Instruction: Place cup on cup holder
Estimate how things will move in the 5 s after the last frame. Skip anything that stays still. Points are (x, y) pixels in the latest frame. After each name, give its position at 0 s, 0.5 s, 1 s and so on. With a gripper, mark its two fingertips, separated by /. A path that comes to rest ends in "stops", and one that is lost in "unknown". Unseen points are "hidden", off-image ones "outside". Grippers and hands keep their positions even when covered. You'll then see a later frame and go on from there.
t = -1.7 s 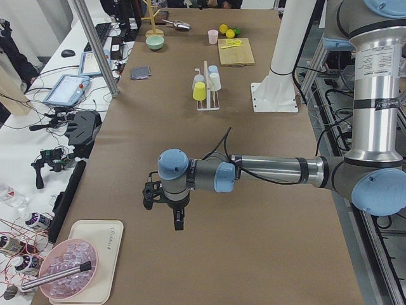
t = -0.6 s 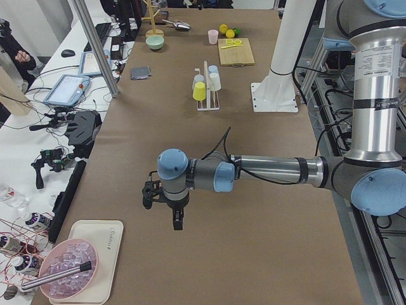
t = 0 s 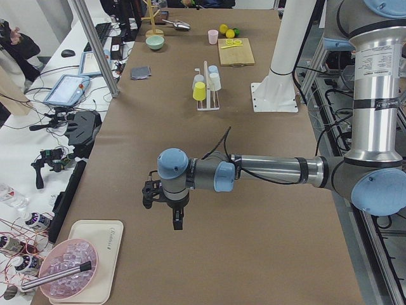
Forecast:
robot's left gripper: (179, 226)/(180, 203) (179, 225)/(180, 203) (179, 225)/(180, 202) (174, 220)/(176, 199) (162, 193)/(165, 174) (162, 178)/(167, 162) (169, 169)/(174, 153) (178, 172)/(181, 156) (192, 172)/(194, 157) (199, 178)/(201, 163) (201, 181)/(203, 166)
robot's right gripper: (198, 11)/(202, 6) (197, 14)/(200, 10) (196, 20)/(198, 16) (192, 27)/(195, 22) (192, 32)/(196, 27) (196, 36)/(198, 29) (201, 37)/(201, 31) (207, 38)/(206, 32) (209, 38)/(209, 33) stops

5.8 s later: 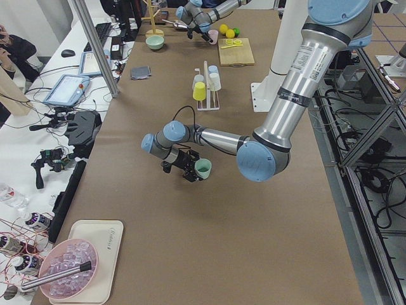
green cup: (203, 168) (203, 168) (204, 168) (204, 168) (206, 168) (207, 167) (208, 163) (206, 158) (200, 152) (192, 150) (184, 153)
pink cup: (213, 37) (213, 37) (213, 37) (212, 36) (209, 34) (206, 32) (203, 31) (201, 33) (199, 34) (197, 35) (195, 32)
robot's left gripper: (203, 180)/(204, 164) (204, 182)/(206, 166) (204, 181)/(206, 165) (206, 180)/(207, 164) (208, 179)/(209, 164) (209, 179)/(210, 164) (211, 176)/(211, 164) (210, 169)/(211, 158) (200, 164)/(202, 152) (188, 162)/(195, 152) (180, 165)/(188, 156)
robot's right gripper: (213, 42)/(212, 37) (214, 43)/(213, 37) (214, 43)/(214, 38) (215, 43)/(214, 39) (213, 41)/(212, 37) (208, 38)/(208, 35) (205, 37)/(205, 34) (202, 38)/(202, 36) (199, 40)/(199, 39) (197, 40)/(197, 41) (194, 37)/(194, 40)

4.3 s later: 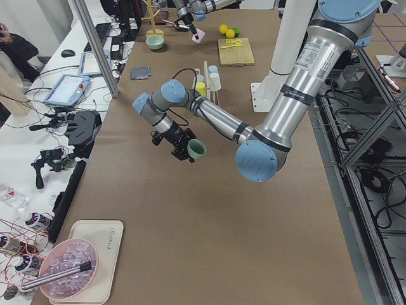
green cup: (196, 149) (188, 152) (182, 154) (180, 158) (178, 161) (177, 164) (177, 168) (176, 165) (179, 166) (191, 178) (195, 178)
pink cup: (198, 36) (196, 33) (194, 31) (194, 28) (194, 25) (195, 25) (197, 27) (195, 24) (193, 22) (191, 22) (191, 28)
robot's left gripper: (193, 162)/(199, 151) (183, 164)/(191, 154) (177, 167)/(185, 157) (174, 168)/(182, 159) (173, 172)/(181, 162) (171, 178)/(180, 168) (171, 181)/(180, 170) (168, 177)/(177, 167) (169, 176)/(179, 166) (182, 190)/(191, 180) (191, 199)/(200, 189)
robot's right gripper: (198, 40)/(198, 41) (195, 39)/(195, 41) (193, 33)/(193, 38) (192, 25)/(191, 33) (193, 21)/(191, 30) (195, 23)/(192, 32) (198, 24)/(193, 33) (198, 20)/(192, 29) (196, 18)/(188, 25) (195, 18)/(186, 24) (198, 25)/(188, 29)

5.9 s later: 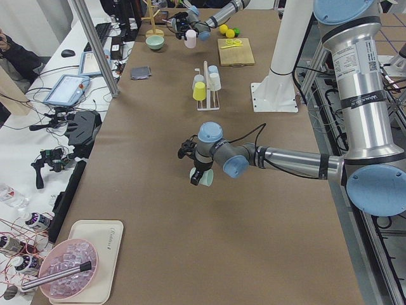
green cup: (202, 177) (200, 170) (198, 164) (198, 164) (198, 164) (198, 164) (198, 163) (198, 161) (196, 147) (191, 123) (188, 95)
pink cup: (190, 39) (190, 44) (190, 50) (193, 55) (197, 60) (198, 65) (198, 69) (198, 73) stops
robot's left gripper: (195, 183)/(202, 172) (192, 174)/(198, 162) (192, 171)/(198, 160) (193, 171)/(199, 160) (193, 171)/(199, 160) (193, 172)/(199, 161) (194, 173)/(200, 162) (194, 172)/(200, 161) (190, 153)/(197, 142) (185, 126)/(193, 116) (186, 104)/(196, 95)
robot's right gripper: (196, 37)/(186, 40) (193, 42)/(183, 44) (196, 48)/(186, 51) (200, 55)/(190, 58) (203, 58)/(193, 61) (204, 60)/(195, 63) (205, 60)/(194, 63) (204, 58)/(191, 62) (199, 52)/(186, 58) (197, 46)/(185, 54) (190, 37)/(180, 48)

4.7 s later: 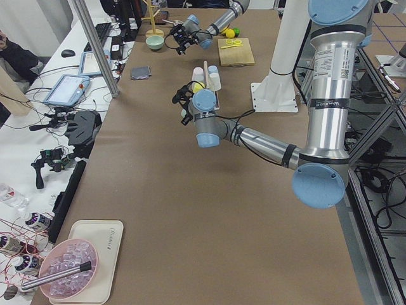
green cup: (189, 113) (188, 83) (197, 73) (207, 65) (214, 62) (219, 66) (221, 69) (220, 69) (218, 70) (216, 72) (216, 73)
robot's left gripper: (185, 118)/(194, 109) (185, 92)/(196, 84) (180, 68)/(192, 62) (194, 61)/(205, 56) (208, 65)/(218, 60) (214, 71)/(223, 66) (213, 71)/(222, 66) (213, 71)/(221, 66) (211, 73)/(219, 68) (209, 74)/(216, 69) (208, 76)/(216, 71)
robot's right gripper: (195, 43)/(184, 52) (187, 34)/(178, 45) (182, 22)/(178, 36) (179, 20)/(180, 32) (183, 29)/(186, 37) (190, 33)/(193, 37) (196, 35)/(199, 33) (197, 32)/(197, 27) (193, 29)/(190, 24) (192, 29)/(189, 24) (199, 28)/(195, 22)

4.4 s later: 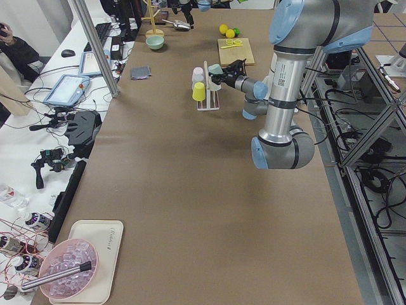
green cup: (216, 72) (216, 73) (215, 74) (217, 83) (218, 90) stops
robot's left gripper: (209, 74)/(217, 69) (208, 76)/(216, 71) (208, 77)/(216, 72) (208, 78)/(217, 73) (208, 77)/(218, 70) (194, 60)/(206, 55) (155, 67)/(168, 64) (140, 103)/(152, 99) (143, 144)/(154, 138) (163, 177)/(168, 164) (196, 223)/(193, 203)
robot's right gripper: (192, 29)/(188, 24) (198, 28)/(194, 23) (204, 23)/(201, 18) (206, 17)/(205, 12) (206, 12)/(206, 6) stops

